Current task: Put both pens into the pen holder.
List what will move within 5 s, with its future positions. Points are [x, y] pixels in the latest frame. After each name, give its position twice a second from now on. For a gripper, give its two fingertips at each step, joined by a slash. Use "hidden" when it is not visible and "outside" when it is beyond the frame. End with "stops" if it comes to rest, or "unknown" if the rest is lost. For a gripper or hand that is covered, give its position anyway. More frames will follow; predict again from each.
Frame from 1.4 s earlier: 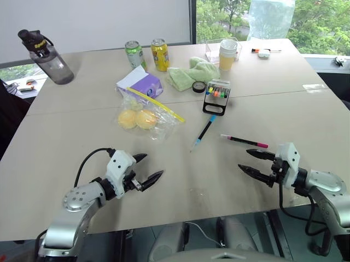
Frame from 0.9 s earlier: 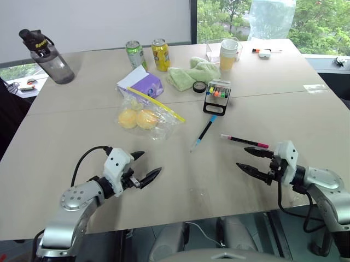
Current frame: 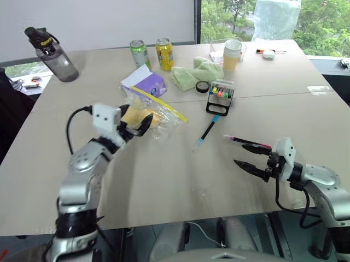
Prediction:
clear zip bag with buns: [152, 114] [117, 112] [82, 111] [60, 124] [69, 126] stops
black and pink pen: [247, 142] [246, 141] [245, 141] [245, 140] [245, 140] [245, 140] [241, 139] [225, 132] [217, 132] [213, 132] [211, 131]
left gripper: [130, 104]/[153, 114] [105, 105]/[121, 111] [81, 106]/[89, 109] [36, 123]/[58, 128] [91, 92]/[118, 102] [158, 130]/[174, 150] [175, 136]/[189, 156] [189, 116]/[204, 126] [192, 118]/[207, 126] [200, 120]/[208, 124] [202, 119]/[207, 122]
right gripper: [241, 145]/[234, 160] [241, 139]/[233, 154] [242, 132]/[233, 147] [240, 131]/[231, 145] [247, 132]/[238, 146] [254, 136]/[245, 150] [246, 141]/[244, 144] [230, 135]/[229, 139] [222, 136]/[220, 139] [218, 136]/[216, 140] [220, 134]/[214, 145]

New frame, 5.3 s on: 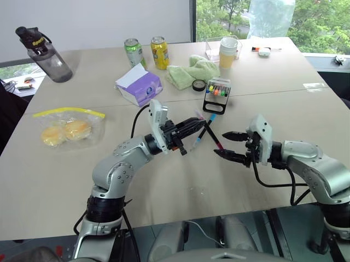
clear zip bag with buns: [71, 127] [71, 127] [70, 127] [69, 128] [68, 128] [65, 130] stops
black and pink pen: [210, 131] [211, 140] [211, 139] [211, 114] [212, 90] [211, 92] stops
black and blue pen: [204, 132] [204, 132] [204, 131] [203, 131] [203, 131] [201, 131] [200, 131] [201, 131] [202, 131] [202, 133] [190, 127]
left gripper: [201, 118]/[206, 121] [208, 126]/[210, 131] [205, 128]/[209, 140] [186, 118]/[198, 139] [172, 108]/[188, 129] [169, 105]/[185, 125] [163, 107]/[180, 126] [153, 123]/[169, 142] [148, 139]/[162, 158] [149, 137]/[165, 154] [152, 120]/[169, 133]
right gripper: [222, 135]/[213, 150] [213, 139]/[208, 149] [207, 136]/[205, 142] [207, 109]/[205, 116] [207, 82]/[207, 90] [211, 77]/[207, 93] [210, 75]/[204, 100] [201, 95]/[199, 123] [194, 126]/[199, 142] [196, 133]/[197, 137] [185, 123]/[184, 127]

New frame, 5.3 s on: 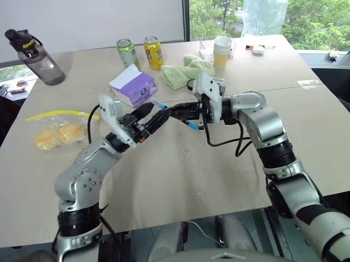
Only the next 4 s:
black and blue pen: [174, 114] [175, 121] [178, 131] [182, 137] [181, 137] [198, 109] [206, 90] [210, 91] [214, 92]
left gripper: [154, 104]/[170, 111] [166, 106]/[177, 112] [177, 113]/[183, 116] [184, 118]/[187, 121] [182, 112]/[188, 124] [165, 113]/[179, 125] [162, 110]/[178, 122] [162, 108]/[179, 121] [161, 106]/[179, 119]
right gripper: [170, 109]/[170, 114] [176, 116]/[174, 125] [184, 125]/[181, 140] [181, 135]/[179, 143] [178, 136]/[177, 141] [195, 107]/[193, 112] [204, 82]/[200, 92] [210, 77]/[204, 93] [217, 71]/[208, 94]

